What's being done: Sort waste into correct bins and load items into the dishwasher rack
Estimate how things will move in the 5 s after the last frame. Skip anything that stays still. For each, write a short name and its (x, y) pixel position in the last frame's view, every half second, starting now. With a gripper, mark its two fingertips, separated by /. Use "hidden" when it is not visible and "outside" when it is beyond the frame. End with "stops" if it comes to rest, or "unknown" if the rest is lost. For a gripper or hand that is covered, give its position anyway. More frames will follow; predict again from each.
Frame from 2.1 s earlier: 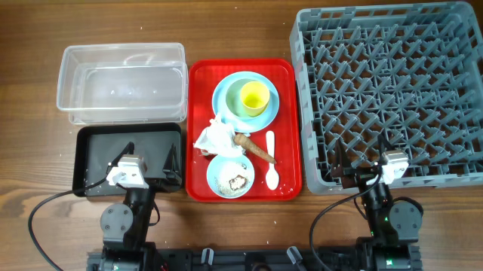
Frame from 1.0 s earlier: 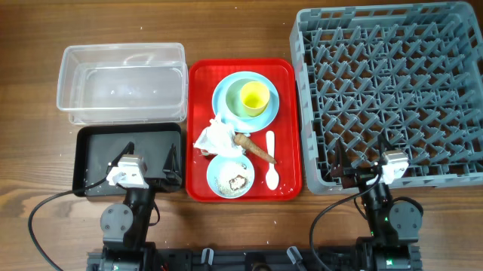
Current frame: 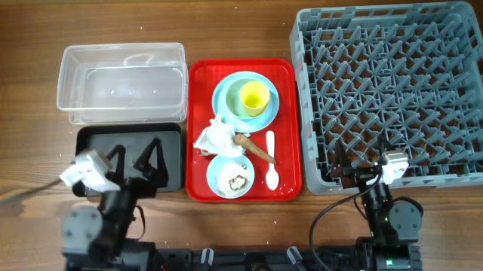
large white napkin: (219, 135) (219, 135) (219, 135) (219, 136) (219, 136) (219, 136) (206, 117) (172, 97) (157, 91) stops
robot's left gripper: (123, 144)/(157, 137) (177, 119)/(196, 111) (206, 137)/(211, 135) (207, 132)/(225, 129) (204, 137)/(225, 133) (215, 140)/(225, 139) (209, 118)/(209, 118) (158, 89)/(158, 89) (144, 87)/(146, 85) (144, 92)/(164, 76) (169, 127)/(180, 119)

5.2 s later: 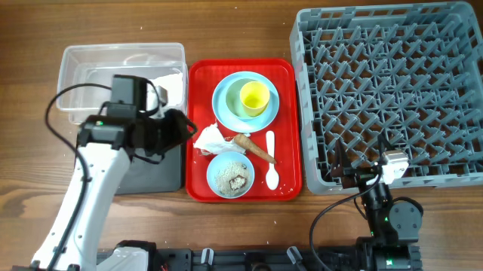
robot's left gripper: (180, 136)/(195, 129) (194, 131)/(223, 125) (196, 136)/(221, 131) (199, 137)/(218, 133) (198, 138)/(217, 134) (198, 137)/(217, 134) (200, 136)/(217, 133) (201, 137)/(218, 135) (194, 141)/(222, 135) (191, 144)/(221, 140) (200, 142)/(227, 145)

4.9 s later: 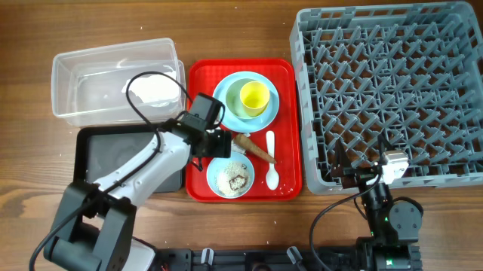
crumpled white napkin: (221, 143) (223, 143) (221, 140) (199, 122) (141, 94) (124, 91) (106, 88) stops
red candy wrapper: hidden hidden hidden (209, 154) (201, 166) stops
robot's left gripper: (199, 144)/(227, 146) (199, 142)/(227, 145) (213, 144)/(213, 144) (204, 122)/(204, 122) (138, 91)/(138, 91) (108, 72)/(108, 72) (113, 82)/(134, 62) (150, 147)/(166, 131) (174, 160)/(174, 160) (205, 168)/(205, 168) (207, 174)/(207, 174)

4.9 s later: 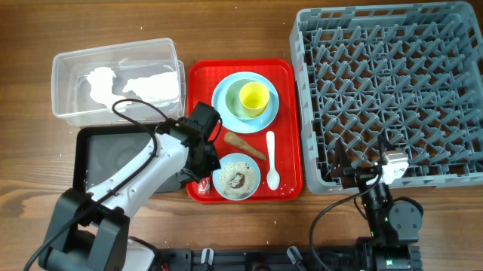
red candy wrapper: (202, 169) (202, 169) (202, 169) (202, 169) (202, 169) (202, 166) (205, 165) hidden (134, 93) stops
small light blue bowl: (236, 177) (248, 176) stops
rice with brown food scrap: (237, 180) (248, 179) stops
robot's left gripper: (206, 174)/(206, 174) (219, 171)/(223, 170) (205, 168)/(218, 165) (202, 163)/(214, 161) (202, 166)/(214, 164) (203, 165)/(216, 163) (209, 163)/(209, 163) (149, 55)/(149, 55) (118, 65)/(118, 65) (67, 137)/(67, 137) (69, 114)/(70, 112)

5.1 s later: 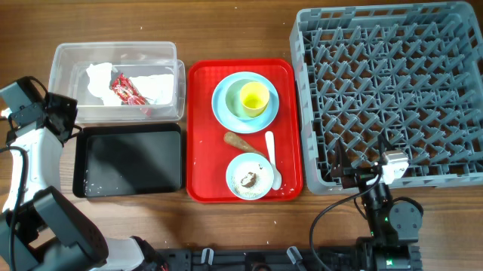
small light blue bowl: (250, 176) (250, 176) (250, 176) (250, 176) (246, 175) (234, 172) (223, 169) (216, 167) stops
rice with brown food scrap: (250, 179) (250, 179) (250, 179) (250, 179) (245, 178) (234, 176) (223, 173) (217, 172) (217, 172) (217, 172) hidden
robot's left gripper: (69, 112)/(69, 109) (92, 94)/(94, 87) (195, 160)/(208, 156) (227, 180)/(238, 178) (227, 178)/(228, 178) (203, 173)/(203, 173) (178, 160)/(195, 159) (209, 168)/(228, 166) (217, 167)/(233, 166) (236, 172)/(247, 172) (236, 169)/(246, 170)

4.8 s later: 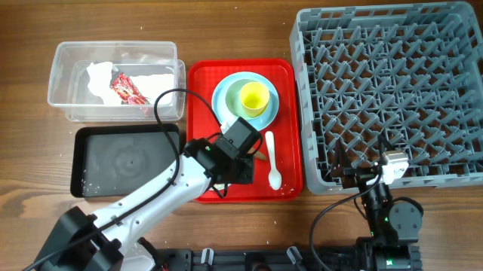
small light blue bowl: (216, 167) hidden hidden hidden hidden hidden (213, 163) (173, 152) (129, 150) (124, 141) (126, 129)
robot's left gripper: (237, 171)/(247, 172) (233, 170)/(243, 171) (234, 170)/(243, 170) (235, 170)/(242, 171) (235, 170)/(242, 171) (237, 171)/(239, 171) (236, 164)/(236, 164) (199, 141)/(199, 141) (138, 134)/(138, 134) (118, 130)/(118, 130) (113, 121)/(113, 121)

